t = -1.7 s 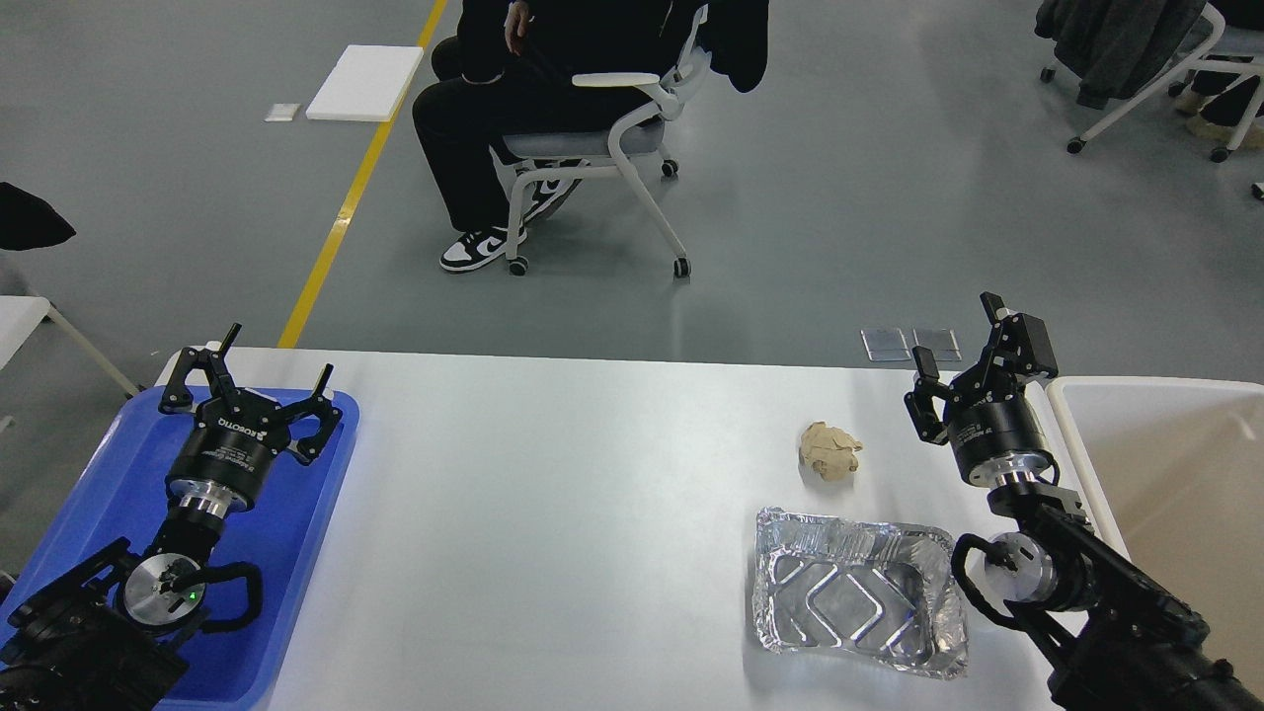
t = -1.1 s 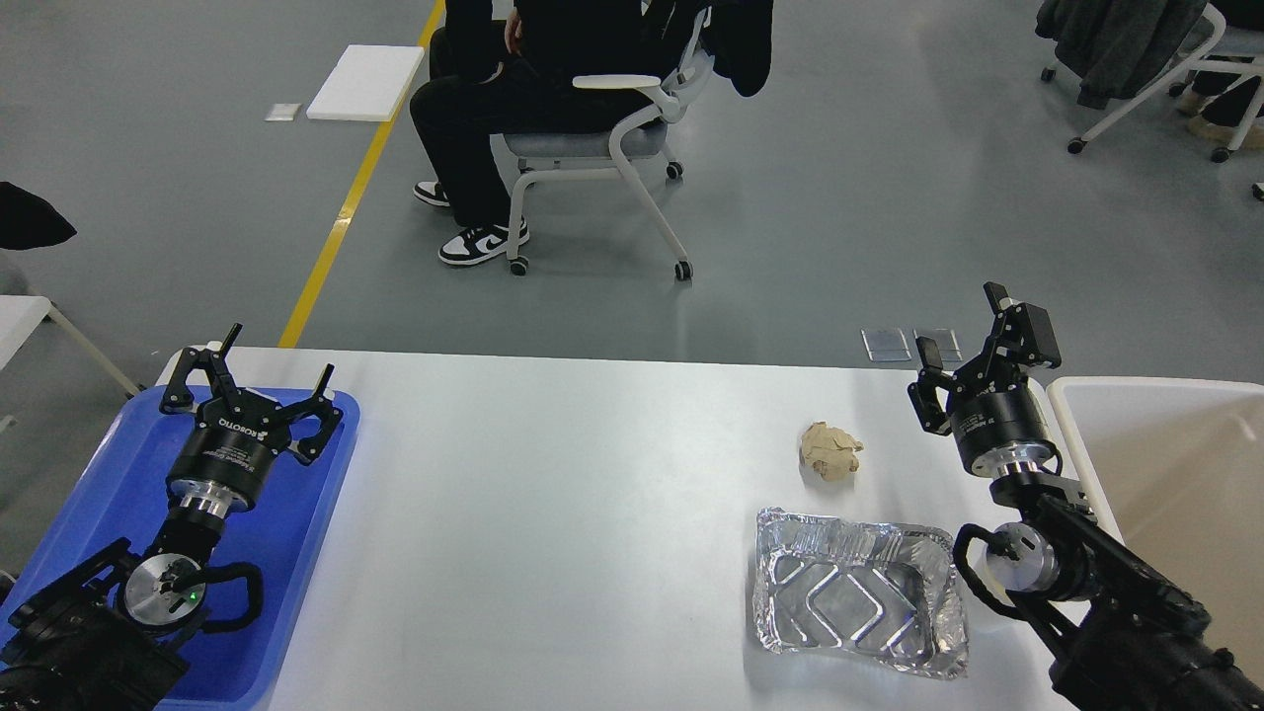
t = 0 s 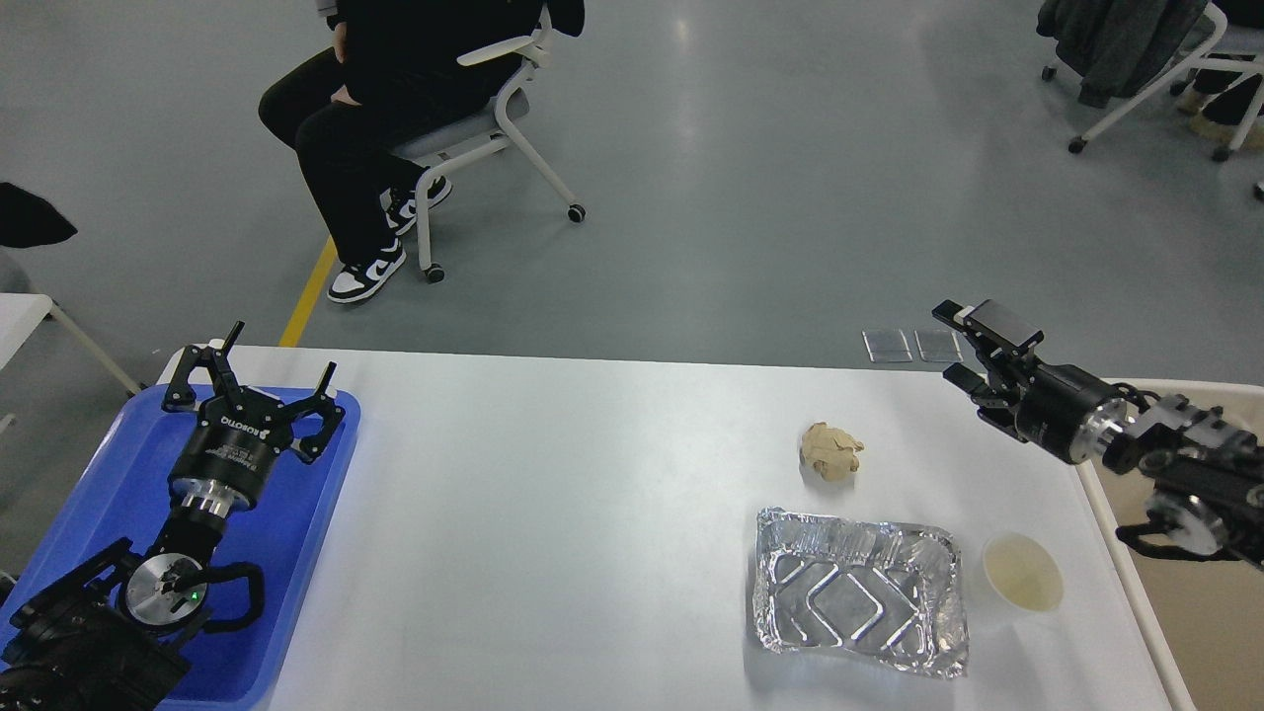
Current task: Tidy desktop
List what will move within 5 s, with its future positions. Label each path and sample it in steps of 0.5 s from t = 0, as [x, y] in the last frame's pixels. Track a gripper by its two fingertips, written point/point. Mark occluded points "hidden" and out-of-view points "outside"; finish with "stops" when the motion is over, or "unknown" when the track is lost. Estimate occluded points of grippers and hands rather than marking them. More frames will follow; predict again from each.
robot's right gripper: [948, 292]/[956, 348] [951, 305]/[988, 349] [969, 320]/[1037, 355] [925, 287]/[1012, 309] [1018, 334]/[1122, 325] [1021, 401]/[1120, 398] [1004, 453]/[1097, 457] [971, 517]/[1054, 524] [987, 536]/[1067, 535] [993, 552]/[1071, 549] [1007, 549]/[1057, 548]

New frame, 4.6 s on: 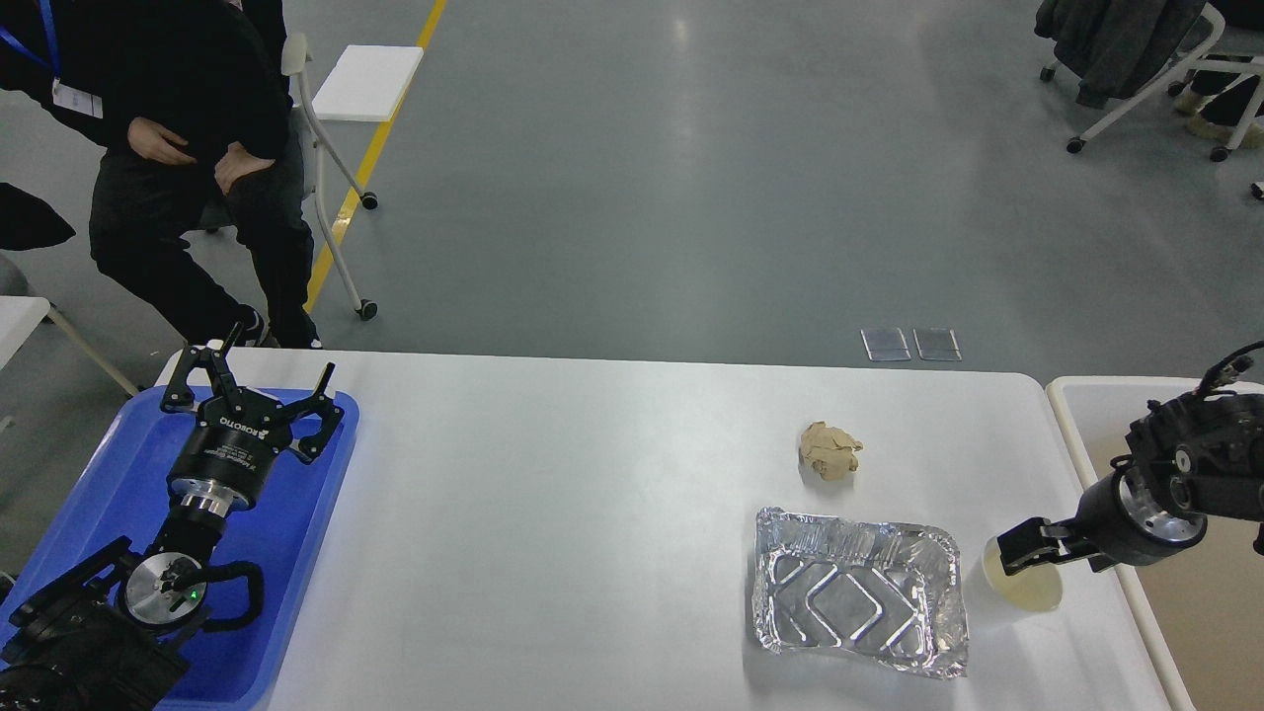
white paper cup: [1013, 583] [1019, 581] [1040, 580] [1048, 564] [1077, 509] [1117, 453] [1150, 411] [1214, 405] [1255, 453] hidden hidden
robot's right gripper: [994, 549]/[1072, 548] [1027, 553]/[1047, 553] [1056, 578]/[1056, 578] [1064, 553]/[1064, 553] [1092, 495]/[1092, 495] [1134, 425]/[1134, 425] [1167, 383]/[1167, 383] [1233, 383]/[1233, 383] outside outside outside

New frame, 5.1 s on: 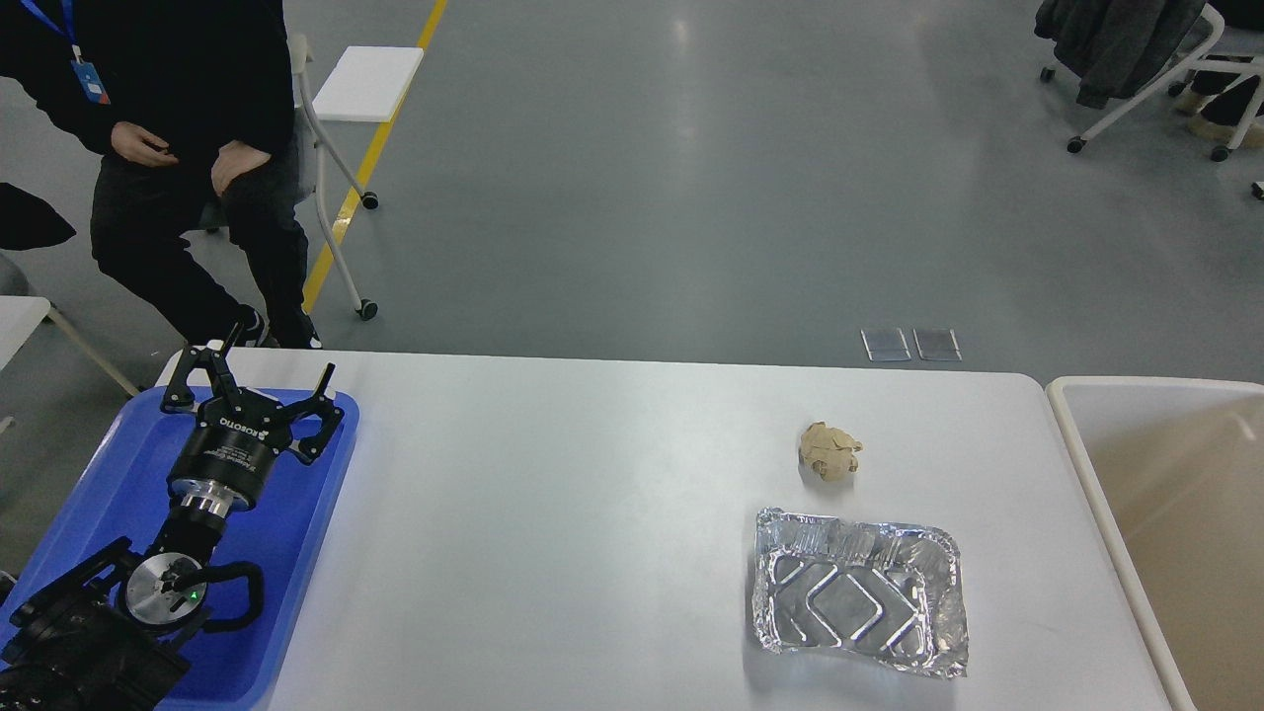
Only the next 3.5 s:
robot's right gripper: outside outside outside outside [1239, 470]/outside [1133, 474]/[1232, 497] [1036, 428]/[1135, 442] [1018, 348]/[1123, 355]

